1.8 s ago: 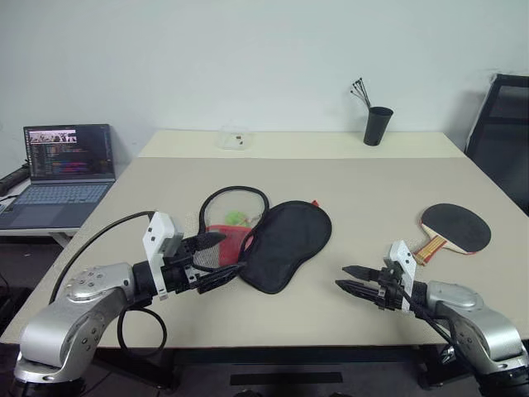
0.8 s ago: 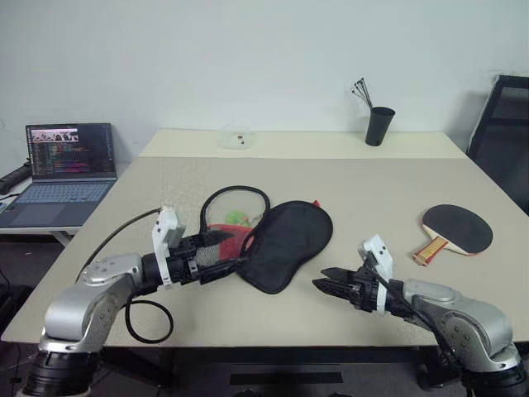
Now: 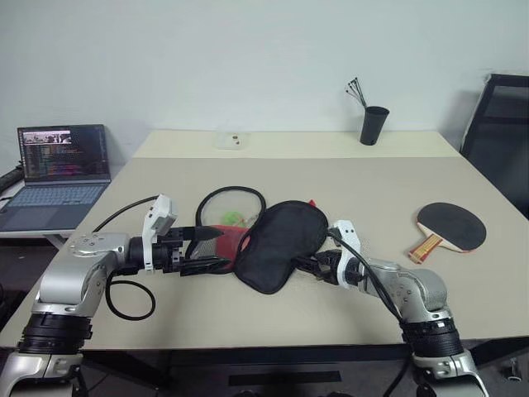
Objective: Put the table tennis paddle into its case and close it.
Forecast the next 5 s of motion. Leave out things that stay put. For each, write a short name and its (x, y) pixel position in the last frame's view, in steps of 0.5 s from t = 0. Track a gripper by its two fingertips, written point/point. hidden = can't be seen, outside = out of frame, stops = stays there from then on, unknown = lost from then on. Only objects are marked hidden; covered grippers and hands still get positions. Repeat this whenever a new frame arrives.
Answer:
black table tennis paddle: (451, 232) (451, 232) (451, 232) (451, 232) (451, 232) (450, 231) (443, 228) (435, 225) (426, 221) (417, 217) (413, 218)
black and red paddle case: (260, 238) (260, 237) (257, 230) (280, 220) stops
green zipper charm: (233, 220) (231, 220) (231, 222) (248, 216) (254, 213) stops
left gripper: (225, 232)/(232, 261) (224, 232)/(232, 261) (224, 232)/(233, 262) (224, 231)/(234, 261) (226, 229)/(235, 258) (233, 226)/(241, 257) (257, 220)/(260, 253) (268, 219)/(267, 254) (269, 221)/(268, 256) stops
right gripper: (290, 261)/(311, 256) (267, 262)/(273, 259) (294, 241)/(297, 239) (323, 226)/(326, 223) (327, 224)/(329, 221) (338, 224)/(344, 221) (385, 232)/(403, 227) (402, 235)/(424, 230) (400, 235)/(421, 230) (397, 236)/(417, 230) (401, 239)/(419, 229)

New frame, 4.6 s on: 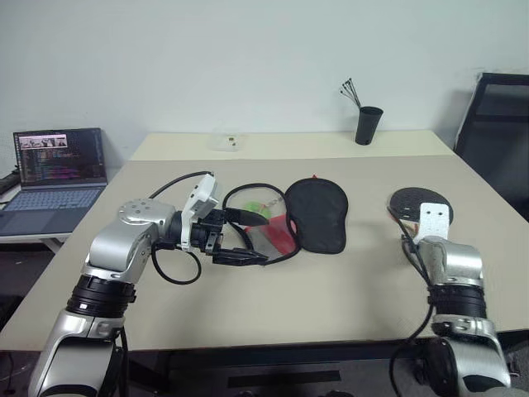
black table tennis paddle: (421, 216) (411, 218) (402, 220) (395, 222) (394, 203) (393, 184) (332, 189) (321, 199) (320, 204) stops
left gripper: (269, 222)/(269, 259) (269, 222)/(269, 259) (269, 222)/(269, 259) (269, 222)/(269, 259) (267, 227)/(269, 263) (265, 231)/(268, 266) (264, 230)/(268, 266) (263, 233)/(267, 269) (262, 233)/(267, 270) (262, 233)/(267, 270) (236, 220)/(248, 247)
right gripper: (402, 237)/(422, 231) (401, 240)/(419, 228) (400, 244)/(416, 226) (395, 246)/(410, 224) (396, 227)/(406, 215) (398, 209)/(403, 206) (336, 211)/(341, 208) (325, 221)/(329, 218) (317, 219)/(328, 214) (307, 213)/(325, 207) (329, 211)/(354, 198)

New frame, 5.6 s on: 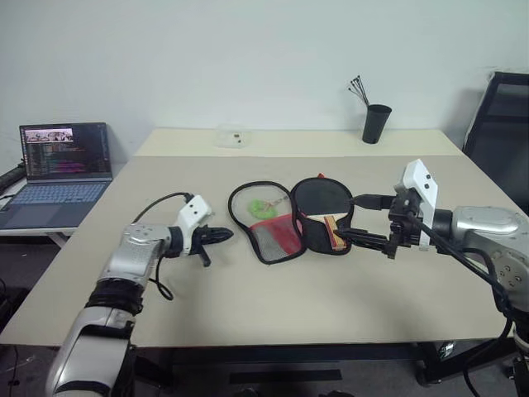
black table tennis paddle: (324, 208) (327, 208) (330, 208) (328, 208) (324, 208) (324, 208) (316, 207) (310, 206) (303, 226) (297, 245) (293, 258)
black and red paddle case: (292, 219) (299, 215) (308, 210) (321, 210) (322, 213) (322, 213) (314, 213) (309, 211) (302, 233) (296, 256) (292, 271)
green zipper charm: (262, 209) (265, 209) (268, 209) (268, 208) (264, 208) (264, 208) (255, 209) (252, 210) (248, 213) (243, 215) (241, 217)
left gripper: (232, 232)/(234, 234) (255, 219)/(257, 222) (275, 203)/(277, 207) (291, 193)/(292, 195) (280, 195)/(282, 198) (253, 194)/(255, 198) (250, 196)/(252, 198) (249, 207)/(250, 210) (244, 230)/(246, 234) (240, 254)/(242, 257) (237, 268)/(239, 271)
right gripper: (333, 232)/(350, 200) (336, 232)/(353, 201) (341, 232)/(358, 202) (349, 225)/(368, 201) (351, 211)/(374, 198) (340, 218)/(364, 213) (326, 222)/(345, 217) (318, 222)/(322, 220) (313, 245)/(316, 243) (307, 268)/(310, 265) (303, 284)/(307, 281)

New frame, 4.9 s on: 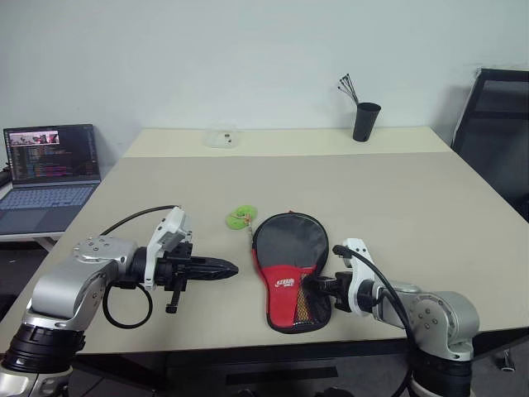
green zipper charm: (241, 217) (242, 217) (243, 218) (243, 218) (243, 218) (243, 218) (249, 218) (250, 217) (255, 216) (260, 210) (268, 200)
left gripper: (237, 268)/(239, 271) (238, 268)/(239, 271) (238, 268)/(239, 271) (236, 264)/(237, 267) (227, 249)/(228, 253) (217, 232)/(219, 234) (229, 206)/(250, 219) (240, 218)/(258, 225) (251, 220)/(257, 224) (257, 213)/(260, 217) (265, 202)/(267, 206)
right gripper: (303, 284)/(307, 280) (302, 288)/(306, 284) (301, 291)/(305, 287) (298, 289)/(311, 282) (284, 277)/(300, 260) (273, 270)/(290, 246) (267, 267)/(286, 243) (267, 267)/(287, 244) (269, 264)/(290, 243) (273, 263)/(293, 243) (278, 264)/(295, 246)

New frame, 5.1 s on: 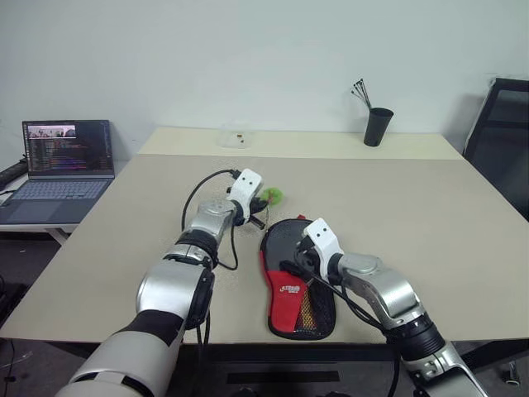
green zipper charm: (269, 198) (300, 199) (336, 209) (345, 223) (339, 228) (341, 225) (343, 225) (343, 225) (343, 224) (341, 224) (352, 232)
left gripper: (266, 200)/(269, 203) (294, 199)/(297, 203) (331, 206)/(332, 209) (341, 217)/(342, 223) (325, 207)/(329, 226) (301, 201)/(310, 231) (294, 238)/(299, 267) (293, 247)/(297, 276) (293, 248)/(297, 278) (303, 245)/(309, 274) (302, 246)/(308, 274)
right gripper: (279, 264)/(296, 246) (281, 267)/(297, 247) (281, 268)/(298, 248) (279, 268)/(296, 248) (279, 270)/(296, 248) (292, 258)/(311, 235) (317, 226)/(340, 207) (328, 219)/(348, 211) (330, 222)/(343, 216) (332, 225)/(335, 221) (345, 230)/(347, 227)

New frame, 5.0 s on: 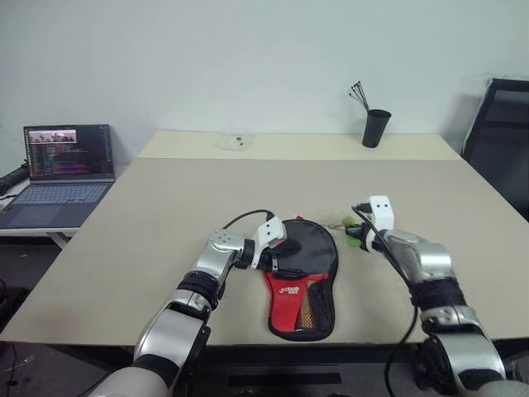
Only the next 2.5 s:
green zipper charm: (352, 232) (376, 275) (366, 326) (350, 375) (336, 367) (321, 359)
right gripper: (345, 230)/(347, 227) (367, 271)/(369, 268) (355, 325)/(357, 321) (338, 375)/(341, 371) (331, 321)/(338, 309) (326, 256)/(339, 237)

